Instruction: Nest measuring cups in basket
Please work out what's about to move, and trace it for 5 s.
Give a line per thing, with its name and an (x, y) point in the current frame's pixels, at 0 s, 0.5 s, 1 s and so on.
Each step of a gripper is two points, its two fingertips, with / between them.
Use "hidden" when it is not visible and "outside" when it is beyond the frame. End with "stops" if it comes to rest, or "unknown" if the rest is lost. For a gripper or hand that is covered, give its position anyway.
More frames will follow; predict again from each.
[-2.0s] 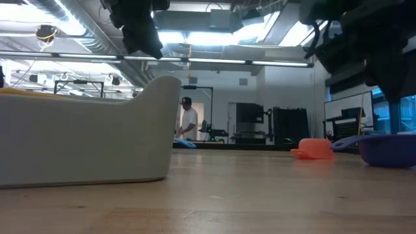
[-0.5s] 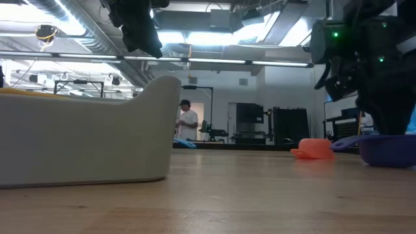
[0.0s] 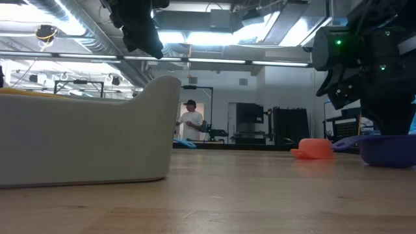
purple measuring cup: (385, 150) (361, 142) (267, 92) (241, 58) (230, 42) (213, 31) (205, 23) (205, 24) (205, 24) (207, 23) (211, 19)
robot's left gripper: (161, 56)/(161, 49) (161, 56)/(161, 49) (169, 50)/(169, 42) (194, 30)/(197, 22) (204, 13)/(208, 5) (207, 3)/outside (207, 1)/outside (207, 0)/outside outside outside outside
robot's right gripper: (399, 152)/(396, 152) (368, 150)/(368, 150) (274, 109)/(274, 110) (248, 76)/(248, 77) (236, 60)/(236, 60) (217, 47)/(217, 48) (209, 39)/(210, 40) (210, 40)/(210, 41) (207, 38)/(209, 42) (202, 37)/(204, 42) (213, 32)/(215, 37)

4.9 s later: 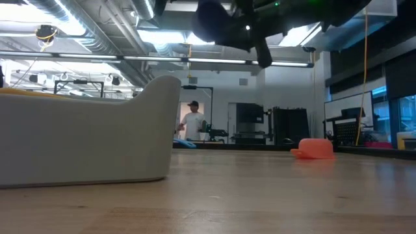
purple measuring cup: (211, 19) (212, 18) (210, 20) (208, 23) hidden hidden (29, 4) (32, 40) (43, 57) (53, 74) (69, 86)
yellow measuring cup: (26, 110) (26, 110) (26, 110) (26, 110) (26, 110) (26, 110) (26, 110) (26, 110) (36, 111) (47, 112) (62, 114)
robot's left gripper: outside outside outside outside outside outside outside outside (80, 13)/(80, 12) (95, 43)/(91, 31) (109, 69)/(98, 44)
robot's right gripper: (212, 35)/(214, 40) (214, 32)/(217, 37) (212, 29)/(217, 40) (246, 35)/(249, 45) (264, 44)/(266, 53) stops

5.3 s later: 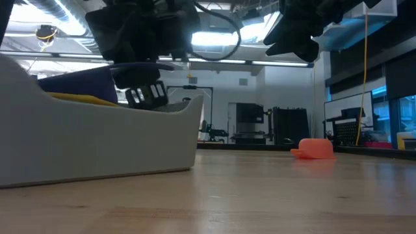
purple measuring cup: (82, 88) (100, 96) (104, 103) stops
yellow measuring cup: (74, 116) (92, 117) stops
robot's left gripper: (118, 75)/(108, 53) (115, 88)/(106, 71) (113, 80)/(105, 69) (124, 62)/(118, 55) (128, 54)/(123, 48) stops
robot's right gripper: (265, 45)/(267, 54) (265, 46)/(267, 55) (267, 48)/(269, 57) (268, 49)/(269, 57) (268, 50)/(269, 58) (279, 85)/(277, 87) (289, 116)/(288, 117) (292, 133)/(294, 134) (284, 123)/(288, 123) (299, 149)/(301, 145) (293, 149)/(295, 145)

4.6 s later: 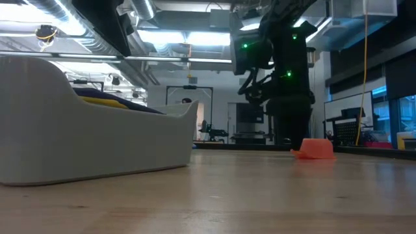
red-orange measuring cup: (315, 149) (315, 149) (314, 149) (311, 148) (307, 145) (301, 144) (289, 147) (280, 148) stops
robot's right gripper: (297, 149)/(299, 145) (293, 150)/(295, 146) (291, 154)/(293, 150) (294, 160)/(295, 155) (294, 159)/(295, 156) (292, 155)/(292, 153) (263, 128)/(264, 127) (257, 115)/(258, 115) (261, 116)/(262, 116) (258, 117)/(261, 116) (256, 116)/(260, 116)

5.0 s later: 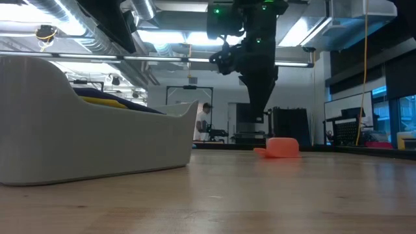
red-orange measuring cup: (280, 148) (280, 148) (280, 148) (280, 148) (280, 148) (280, 148) (280, 148) (280, 148) (272, 136) (262, 121) (252, 105)
robot's left gripper: (134, 51)/(129, 44) (134, 51)/(129, 44) (134, 51)/(130, 44) (139, 50)/(136, 44) (138, 50)/(135, 44) (138, 50)/(135, 44) (138, 50)/(135, 44) (139, 50)/(136, 44) (139, 50)/(136, 43) (135, 47)/(130, 40) (131, 44)/(125, 35)
robot's right gripper: (256, 116)/(260, 116) (270, 117)/(268, 116) (295, 108)/(287, 109) (302, 115)/(295, 114) (301, 118)/(293, 117) (285, 114)/(279, 113) (279, 117)/(272, 116) (282, 139)/(274, 139) (282, 152)/(276, 153) (282, 154)/(278, 154) (260, 116)/(259, 134)

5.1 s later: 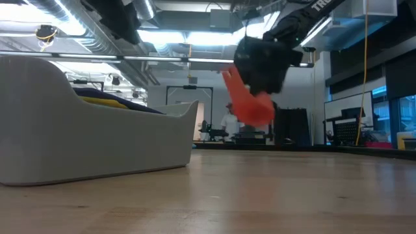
red-orange measuring cup: (250, 102) (212, 53) (196, 26) (194, 27) (193, 26) (193, 25) (192, 25) (192, 25) (169, 21) (130, 17) (99, 13)
robot's left gripper: (137, 42)/(132, 33) (159, 37)/(157, 30) (174, 40)/(175, 38) (176, 37)/(178, 35) (181, 31)/(182, 29) (182, 29)/(183, 29) (182, 31)/(182, 30) (180, 32)/(180, 32) (179, 30)/(179, 30) (144, 5)/(144, 5) (81, 32)/(81, 32)
robot's right gripper: (251, 100)/(250, 123) (212, 43)/(208, 75) (195, 10)/(188, 46) (192, 9)/(186, 45) (190, 10)/(184, 45) (190, 9)/(185, 45) (187, 10)/(185, 49) (192, 7)/(185, 47) (199, 16)/(190, 51) (203, 34)/(196, 62) (202, 47)/(196, 72)

